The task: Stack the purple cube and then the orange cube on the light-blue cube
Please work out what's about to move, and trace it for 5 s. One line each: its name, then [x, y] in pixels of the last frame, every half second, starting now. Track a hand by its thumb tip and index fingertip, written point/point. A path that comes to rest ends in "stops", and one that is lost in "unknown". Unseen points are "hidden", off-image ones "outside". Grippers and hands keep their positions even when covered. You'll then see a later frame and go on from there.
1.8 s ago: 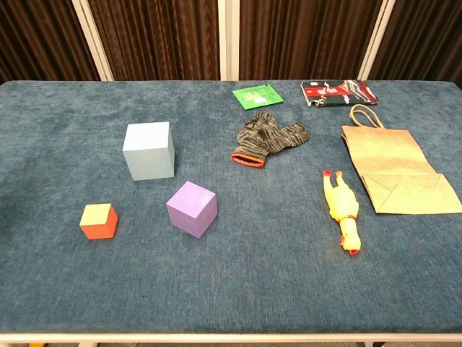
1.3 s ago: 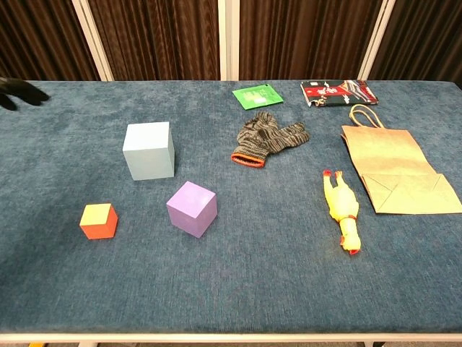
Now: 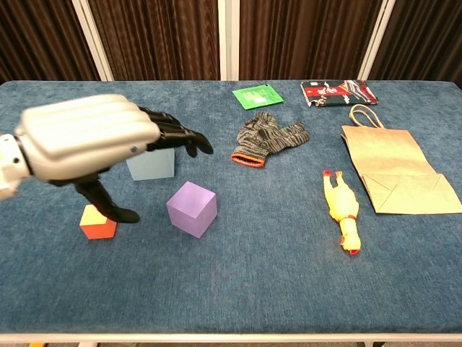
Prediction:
purple cube: [192, 209] [192, 209] [192, 209] [192, 209] [191, 208] [174, 188] [122, 124] [126, 114] [144, 114] [139, 116] [138, 121]
five-fingered robot hand: [138, 218]/[211, 152] [162, 224]/[228, 163] [174, 223]/[238, 173] [175, 221]/[234, 179] [173, 218]/[227, 180] [159, 195]/[211, 158] [108, 129]/[154, 88] [117, 116]/[149, 78] [138, 116]/[165, 79] [134, 118]/[160, 82] [132, 124]/[160, 88]

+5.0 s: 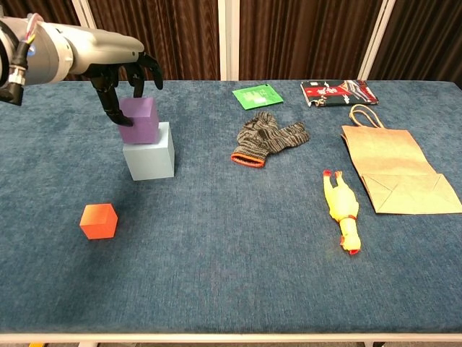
orange cube: [99, 221] [99, 221] [99, 221] [99, 221] [99, 221] [99, 221] [99, 221] [99, 221] [99, 221] [99, 221] [69, 193]
five-fingered robot hand: [132, 124]/[160, 88] [136, 125]/[163, 90] [128, 122]/[158, 77] [70, 108]/[105, 51] [14, 171]/[48, 116] [18, 238]/[53, 186] [56, 241]/[94, 189] [76, 239]/[111, 188] [86, 239]/[116, 189] [94, 233]/[119, 189] [63, 202]/[86, 165]

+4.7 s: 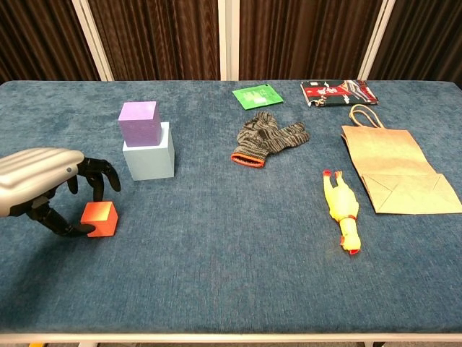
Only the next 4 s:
orange cube: [100, 219] [48, 176] [43, 98] [115, 85] [140, 94] [138, 95] [139, 98] stops
five-fingered robot hand: [95, 228]/[118, 190] [43, 185]/[65, 148] [40, 103]/[58, 67] [113, 90]/[132, 58] [139, 98]/[157, 67] [136, 100]/[155, 70] [137, 103]/[157, 74] [136, 106]/[155, 79] [126, 114]/[161, 57]

